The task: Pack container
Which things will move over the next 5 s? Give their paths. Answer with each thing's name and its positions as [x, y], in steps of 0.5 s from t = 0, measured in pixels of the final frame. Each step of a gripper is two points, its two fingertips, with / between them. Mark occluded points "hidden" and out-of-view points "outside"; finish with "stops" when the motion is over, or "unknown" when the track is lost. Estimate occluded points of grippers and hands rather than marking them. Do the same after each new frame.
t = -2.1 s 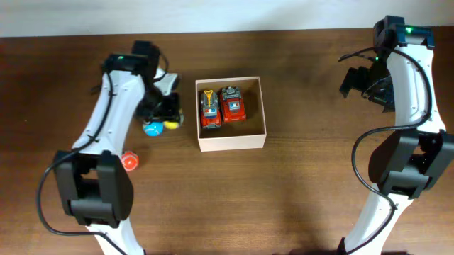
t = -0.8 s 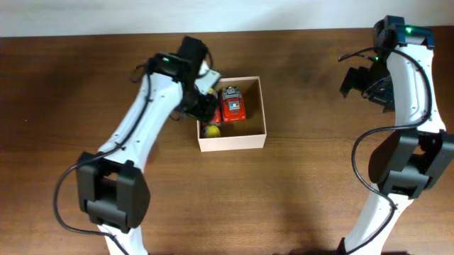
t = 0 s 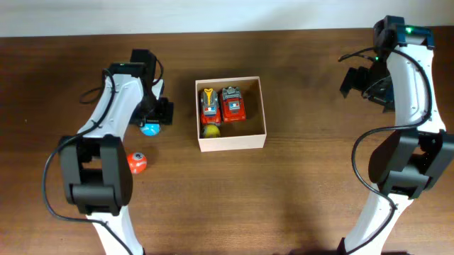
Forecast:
blue ball: [150, 126] [152, 127] [157, 122] [173, 113] [217, 110] [233, 124] [238, 128] [245, 127] [250, 125] stops
robot's left gripper: [142, 122]/[168, 123] [142, 131]/[167, 132] [152, 131]/[161, 132] [172, 104]/[182, 105] [220, 106]/[229, 112] [226, 121]/[240, 131] [219, 121]/[238, 134] [189, 84]/[215, 96] [138, 123]/[168, 124] [126, 151]/[159, 149] [122, 165]/[155, 160]

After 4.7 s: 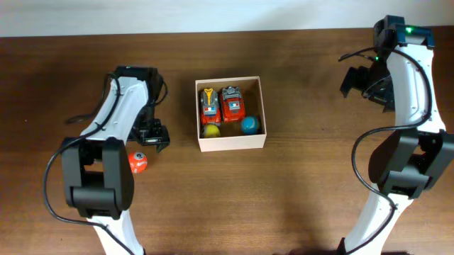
orange-red ball: [137, 162] [137, 162] [139, 161] [141, 160] [154, 138] [164, 119] [206, 109] [219, 114] [224, 123] [229, 131] [231, 133]
robot's left gripper: [122, 156]/[156, 153] [125, 169]/[158, 164] [134, 170]/[151, 168] [138, 167]/[150, 165] [154, 136]/[166, 134] [159, 124]/[171, 123] [205, 105]/[216, 109] [217, 115]/[227, 121] [210, 115]/[232, 128] [193, 105]/[222, 117] [123, 98]/[159, 95]

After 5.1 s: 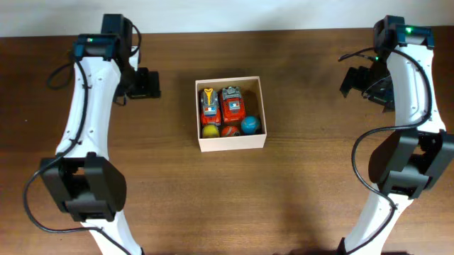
robot's left gripper: [119, 98]/[155, 95] [112, 94]/[148, 91] [63, 86]/[111, 77] [96, 149]/[136, 142] [107, 168]/[144, 161] stops
robot's right gripper: [346, 96]/[380, 109] [346, 96]/[380, 109] [346, 96]/[380, 109] [346, 96]/[380, 109] [346, 96]/[380, 109] [346, 96]/[380, 109] [346, 96]/[380, 109] [349, 88]/[384, 102] [392, 88]/[442, 109] [393, 104]/[442, 119] [335, 138]/[371, 141]

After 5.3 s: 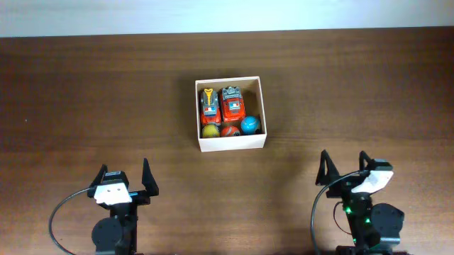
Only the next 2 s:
robot's right gripper: [324, 152]/[357, 153] [305, 161]/[339, 154] stops

